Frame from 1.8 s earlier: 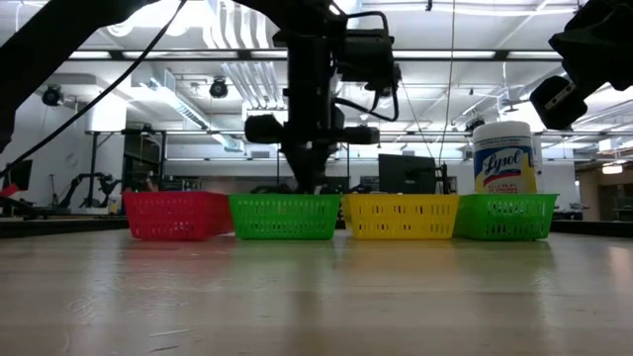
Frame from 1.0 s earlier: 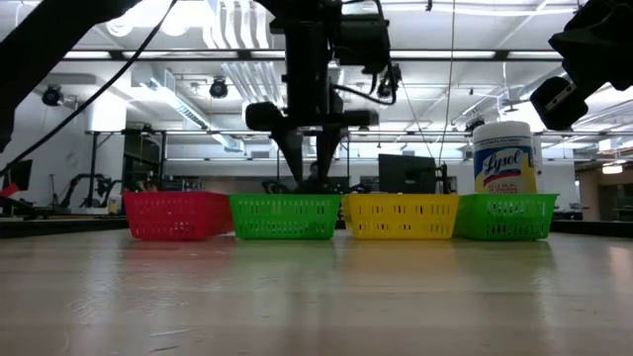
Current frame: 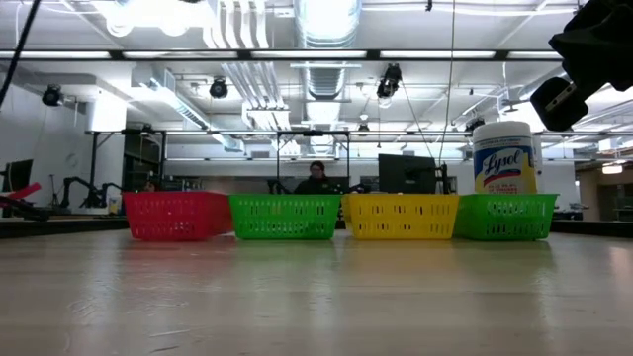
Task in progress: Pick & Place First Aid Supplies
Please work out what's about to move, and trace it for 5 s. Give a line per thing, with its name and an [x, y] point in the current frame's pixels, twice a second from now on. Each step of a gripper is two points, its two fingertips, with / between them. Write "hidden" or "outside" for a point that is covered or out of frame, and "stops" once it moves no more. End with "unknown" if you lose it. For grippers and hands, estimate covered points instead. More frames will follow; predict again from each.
robot's left gripper: [199, 4]/outside outside [27, 111]/[20, 113] outside outside outside outside outside outside outside outside

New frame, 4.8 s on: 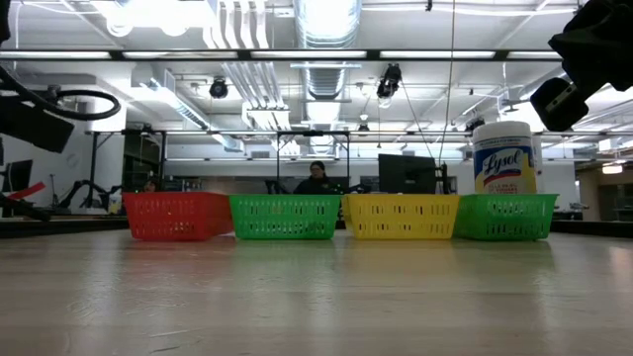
white gauze packet: hidden hidden hidden [34, 191] [143, 86] [211, 55] [251, 74] [288, 101] [296, 153] [291, 186] [290, 195]
robot's left gripper: outside outside outside [29, 185]/[29, 185] [149, 94]/[149, 94] [210, 33]/[210, 33] [243, 77]/[243, 77] [268, 96]/[268, 96] [285, 143]/[285, 143] [268, 174]/[268, 174] [267, 181]/[267, 181]

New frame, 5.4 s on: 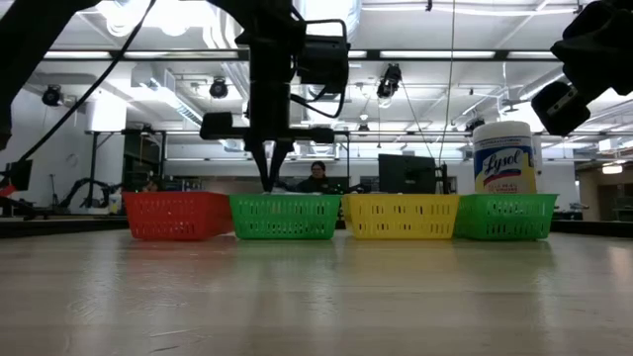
robot's left gripper: [267, 182]/[267, 182] [270, 200]/[270, 200] [270, 200]/[272, 200] [267, 193]/[283, 193] [272, 101]/[286, 95] [219, 14]/outside [58, 93]/[56, 82] outside outside outside outside

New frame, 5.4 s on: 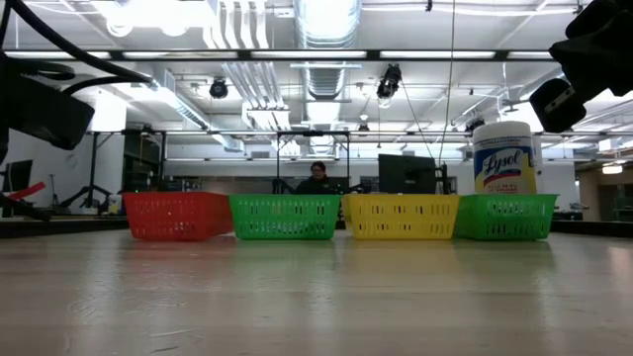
striped bandage pack: hidden hidden [10, 251] [50, 215] [116, 154] [183, 93] [226, 86] [253, 115] [281, 143] [291, 175] [295, 195]
robot's left gripper: outside outside outside [25, 220]/[25, 220] [89, 170]/[89, 170] [185, 78]/[185, 78] [219, 30]/[219, 30] [241, 68]/[241, 68] [265, 124]/[265, 124] [277, 155]/[277, 155] [279, 184]/[279, 184]

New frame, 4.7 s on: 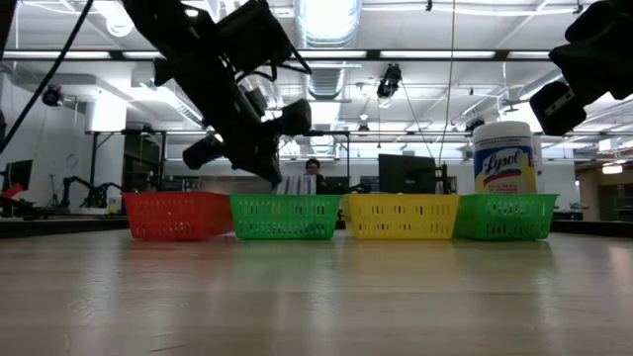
striped bandage pack: [295, 188] [295, 200] [295, 205] [295, 205] hidden hidden hidden hidden hidden hidden hidden
robot's left gripper: [279, 169]/[279, 169] [279, 186]/[279, 186] [280, 188]/[280, 188] [280, 188]/[280, 188] [275, 189]/[285, 186] [286, 144]/[298, 137] [254, 100]/[262, 81] [72, 120]/[86, 97] outside/[9, 106] outside outside

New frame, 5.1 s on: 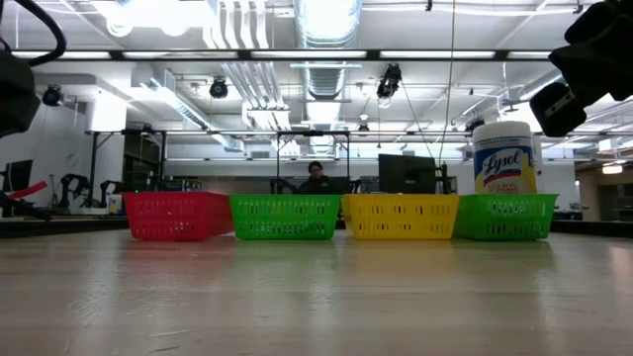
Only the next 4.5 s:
white printed packet: hidden hidden hidden hidden hidden hidden [12, 230] [14, 250] stops

